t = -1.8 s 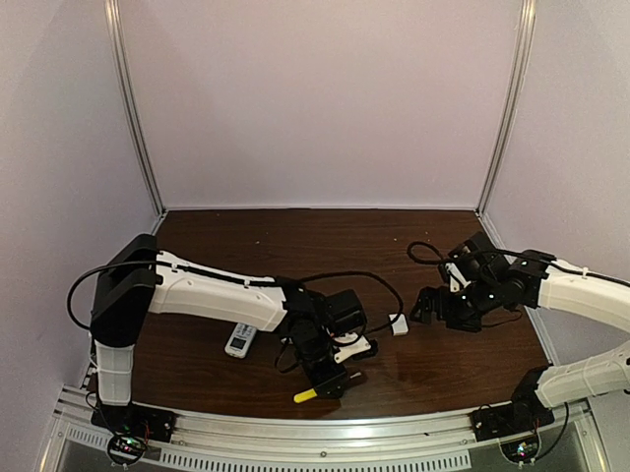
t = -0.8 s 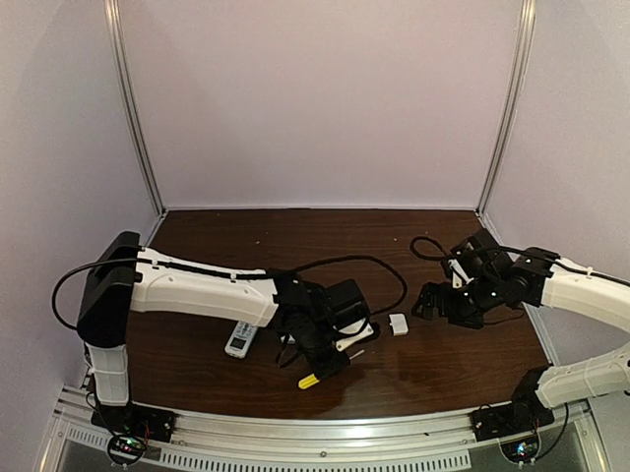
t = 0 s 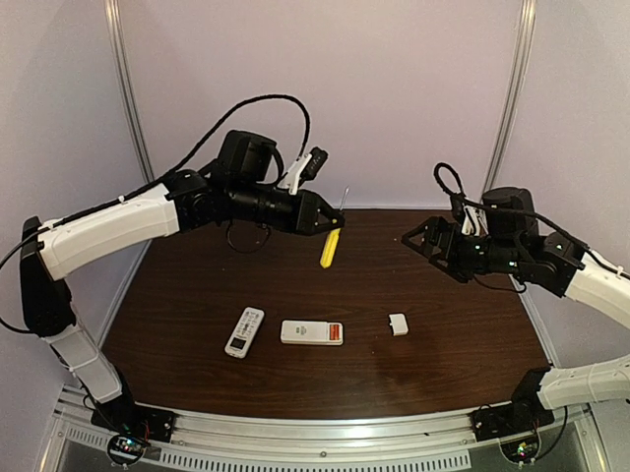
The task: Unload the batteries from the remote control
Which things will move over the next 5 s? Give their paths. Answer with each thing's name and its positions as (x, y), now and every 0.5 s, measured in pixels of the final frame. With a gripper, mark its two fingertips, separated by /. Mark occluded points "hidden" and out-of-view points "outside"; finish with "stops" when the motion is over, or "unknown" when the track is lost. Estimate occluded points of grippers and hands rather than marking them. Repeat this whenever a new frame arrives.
yellow-handled screwdriver: (333, 233) (355, 198) (360, 195) (367, 197) (375, 204) (361, 228) (353, 240) (348, 245) (347, 233) (342, 211) (333, 186)
robot's left gripper: (338, 223)/(343, 223) (357, 188)/(361, 185) (362, 184)/(365, 181) (361, 184)/(364, 181) (322, 177)/(328, 168) (333, 199)/(337, 190) (340, 210)/(341, 205) (341, 213)/(341, 212) (337, 201)/(337, 200) (323, 177)/(323, 176) (311, 163)/(312, 162)
robot's right gripper: (403, 239)/(430, 259) (377, 207)/(398, 228) (352, 202)/(367, 218) (347, 209)/(351, 213) (361, 224)/(365, 227) (349, 252)/(353, 254) (343, 263)/(346, 264) (342, 266)/(345, 267) (342, 248)/(362, 253) (357, 220)/(381, 226) (371, 192)/(395, 192)

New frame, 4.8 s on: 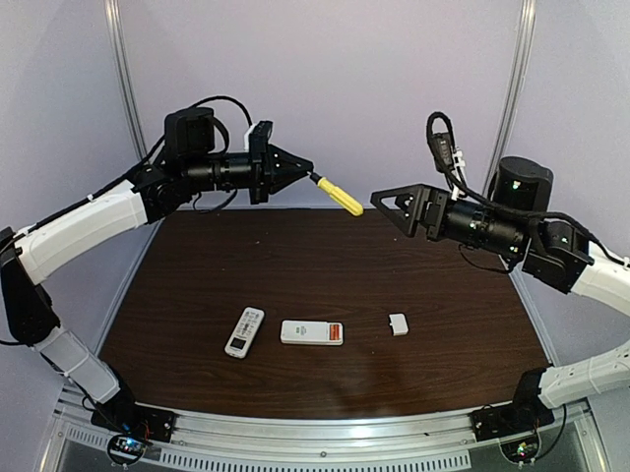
yellow-handled screwdriver: (333, 191) (334, 177) (335, 162) (335, 154) (335, 152) (335, 152) (334, 152) (332, 152) (334, 158) (370, 178) (392, 205)
robot's left gripper: (311, 169)/(311, 167) (311, 151)/(311, 150) (312, 147)/(312, 145) (311, 142)/(311, 141) (312, 142)/(312, 140) (312, 142)/(312, 141) (312, 142)/(312, 141) (311, 140)/(311, 138) (307, 154)/(307, 142) (280, 206)/(294, 172) (241, 236)/(274, 232)
robot's right gripper: (373, 197)/(396, 200) (359, 189)/(388, 182) (339, 175)/(372, 167) (332, 164)/(360, 155) (327, 162)/(350, 153) (328, 156)/(347, 149) (328, 157)/(344, 150) (324, 152)/(331, 149) (327, 160)/(333, 157) (370, 180)/(376, 179) (390, 207)/(395, 208)

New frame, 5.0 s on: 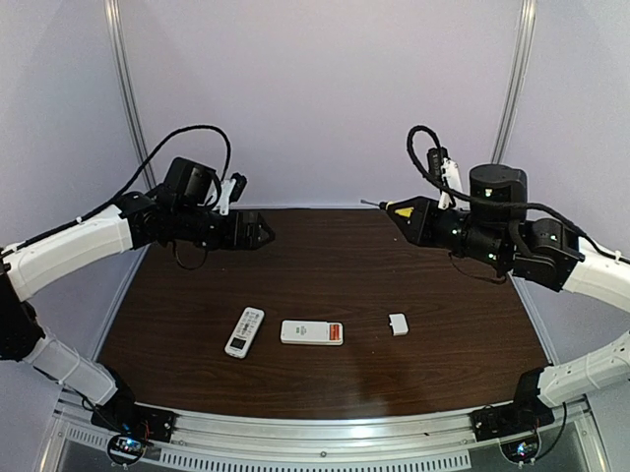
yellow-handled screwdriver: (394, 207) (409, 235) (422, 264) (422, 281) (415, 286) (416, 287) (423, 287) (430, 288) (431, 288) (428, 289) (426, 293)
white remote with open battery compartment: (312, 332) (312, 332) (312, 332) (312, 332) (312, 333) (316, 338) (322, 353) (323, 368) stops
red-orange battery: (337, 331) (337, 331) (337, 331) (337, 331) (337, 331) (340, 336) (347, 352) (350, 369) stops
robot's left gripper: (242, 238)/(274, 237) (267, 284)/(280, 315) (284, 308)/(287, 343) (295, 314)/(295, 349) (300, 319)/(299, 350) (301, 326)/(300, 344) (316, 348)/(312, 369) (315, 350)/(309, 384) (312, 302)/(316, 343) (297, 290)/(305, 331) (302, 344)/(291, 380)
robot's right gripper: (390, 209)/(396, 210) (407, 236)/(412, 237) (421, 263)/(426, 264) (420, 281)/(426, 282) (412, 287)/(417, 288) (411, 289)/(416, 290) (423, 287)/(429, 287) (429, 289)/(434, 290) (430, 288)/(435, 288) (425, 290)/(430, 290) (422, 294)/(428, 294)

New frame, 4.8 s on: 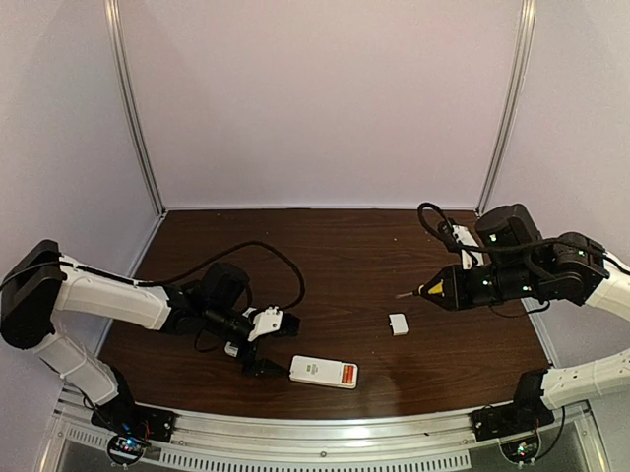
yellow-handled screwdriver: (426, 291) (425, 297) (423, 301) (420, 302) (418, 305) (421, 302) (419, 299) (416, 299) (414, 299) (396, 312) (377, 325)
white remote with open battery compartment: (324, 372) (324, 372) (324, 372) (325, 372) (326, 372) (325, 365) (321, 340) (317, 338) (313, 338) stops
red-orange battery: (350, 374) (350, 374) (350, 374) (350, 375) (352, 375) (352, 369) (349, 339) (345, 341) (342, 345) (340, 348) (339, 352)
robot's left gripper: (296, 335)/(288, 373) (309, 350)/(298, 383) (314, 350)/(306, 381) (318, 358)/(311, 386) (320, 361)/(314, 383) (319, 356)/(313, 377) (313, 331)/(312, 352) (312, 319)/(310, 342) (307, 325)/(300, 349) (305, 328)/(296, 351) (305, 329)/(295, 352)
robot's right gripper: (424, 292)/(429, 292) (423, 299)/(428, 298) (420, 303)/(425, 302) (418, 304)/(424, 303) (417, 306)/(422, 305) (419, 304)/(425, 303) (416, 300)/(422, 299) (416, 295)/(421, 293) (415, 300)/(420, 297) (406, 322)/(409, 317) (378, 331)/(381, 325)

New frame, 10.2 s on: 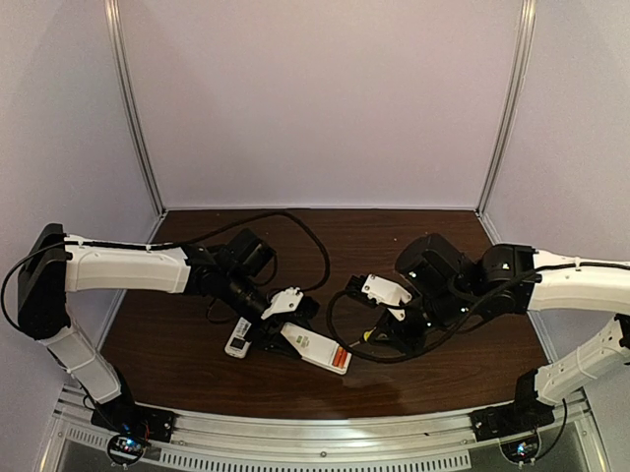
yellow-handled screwdriver: (370, 336) (369, 340) (368, 341) (365, 344) (360, 355) (360, 360) (362, 359) (368, 355) (375, 349) (380, 343) (382, 339)
white remote with open battery compartment: (315, 348) (313, 351) (312, 353) (311, 349) (314, 334) (317, 326) (317, 327) (315, 328) (311, 328) (305, 324) (299, 321)
red-orange battery: (343, 358) (341, 362) (339, 364) (341, 358) (346, 347) hidden (428, 359) (441, 372) (452, 383) (464, 391) (473, 399)
robot's left gripper: (310, 333)/(300, 356) (307, 337)/(297, 360) (306, 337)/(297, 360) (306, 337)/(297, 360) (311, 315)/(305, 340) (312, 312)/(306, 337) (311, 312)/(306, 338) (310, 313)/(305, 338) (305, 314)/(300, 339) (300, 311)/(296, 337) (292, 307)/(289, 333)
robot's right gripper: (371, 341)/(373, 335) (368, 346)/(371, 340) (366, 348)/(369, 342) (366, 349)/(369, 343) (361, 364)/(363, 358) (361, 366)/(363, 360) (363, 367)/(365, 361) (368, 362)/(371, 356) (375, 355)/(378, 349) (380, 349)/(383, 343) (382, 344)/(385, 339)

